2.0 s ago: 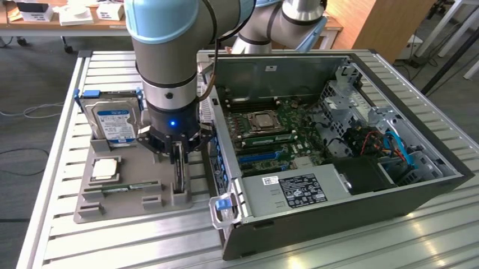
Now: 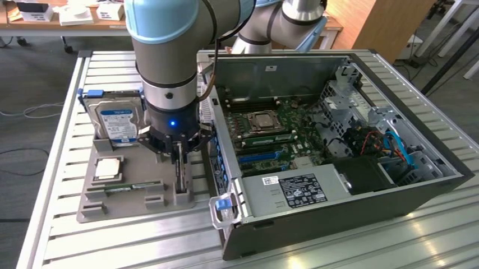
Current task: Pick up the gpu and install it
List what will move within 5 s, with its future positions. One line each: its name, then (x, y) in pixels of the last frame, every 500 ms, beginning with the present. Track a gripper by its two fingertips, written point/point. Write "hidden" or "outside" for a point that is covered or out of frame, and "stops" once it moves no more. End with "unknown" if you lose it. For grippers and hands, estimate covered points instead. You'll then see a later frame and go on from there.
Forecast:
graphics card: (180, 159) (180, 158) (180, 155) (179, 151) (179, 147) (179, 145) (178, 142) (178, 139) (177, 133) (177, 127) (176, 121)
black two-finger gripper: (174, 163)/(186, 162) (174, 162)/(186, 161) (173, 159)/(185, 159) (173, 156)/(185, 155) (172, 152)/(185, 151) (172, 150)/(185, 149) (172, 147)/(184, 147) (171, 145)/(184, 144) (171, 139)/(184, 138) (170, 133)/(184, 133) (170, 128)/(184, 127)

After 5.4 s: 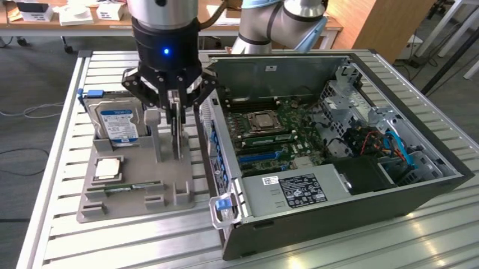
graphics card: (176, 117) (175, 107) (175, 97) (174, 86) (173, 78) (173, 75) (173, 75) (181, 75) (189, 75) (197, 74) (206, 74)
black two-finger gripper: (169, 123)/(183, 123) (168, 114)/(183, 113) (167, 103)/(182, 102) (165, 92)/(182, 91) (165, 84)/(181, 84) (165, 81)/(181, 81) (165, 81)/(181, 81) (173, 81)/(189, 80) (181, 80)/(197, 80) (189, 80)/(205, 79) (197, 79)/(213, 79)

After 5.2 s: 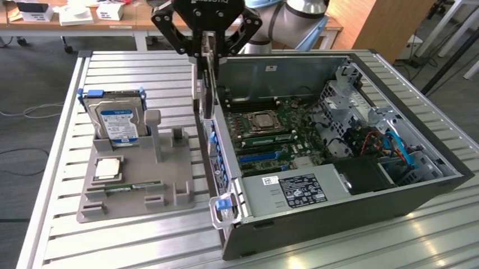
graphics card: (209, 74) (222, 74) (235, 73) (248, 73) (260, 72) (272, 72) (284, 71) (296, 71) (306, 70) (311, 70) (313, 70)
black two-finger gripper: (200, 79)/(216, 78) (213, 79)/(229, 78) (226, 78)/(242, 77) (239, 77)/(255, 76) (252, 77)/(267, 76) (265, 76)/(280, 75) (278, 76)/(292, 75) (291, 76)/(305, 74) (302, 75)/(315, 74) (307, 75)/(320, 74) (310, 75)/(323, 74)

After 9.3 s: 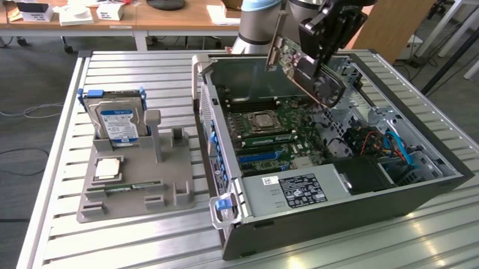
graphics card: (307, 70) (306, 70) (305, 70) (304, 71) (303, 71) (301, 72) (300, 73) (300, 73) stops

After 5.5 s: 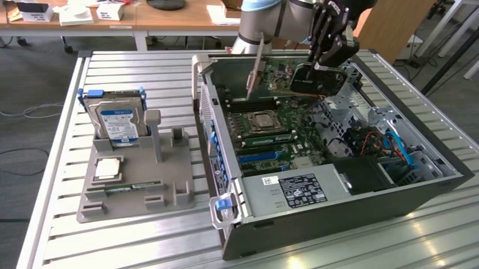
graphics card: (298, 77) (298, 78) (298, 78) (298, 79) (299, 79) (299, 80) (299, 82) (298, 83) (298, 83) (297, 85) (295, 90)
black two-finger gripper: (314, 79)/(313, 72) (314, 80)/(312, 73) (314, 80)/(312, 73) (314, 80)/(312, 74) (315, 81)/(311, 74) (315, 82)/(311, 75) (314, 83)/(311, 77) (314, 84)/(310, 78) (313, 85)/(310, 78) (312, 87)/(308, 80) (310, 91)/(307, 84)

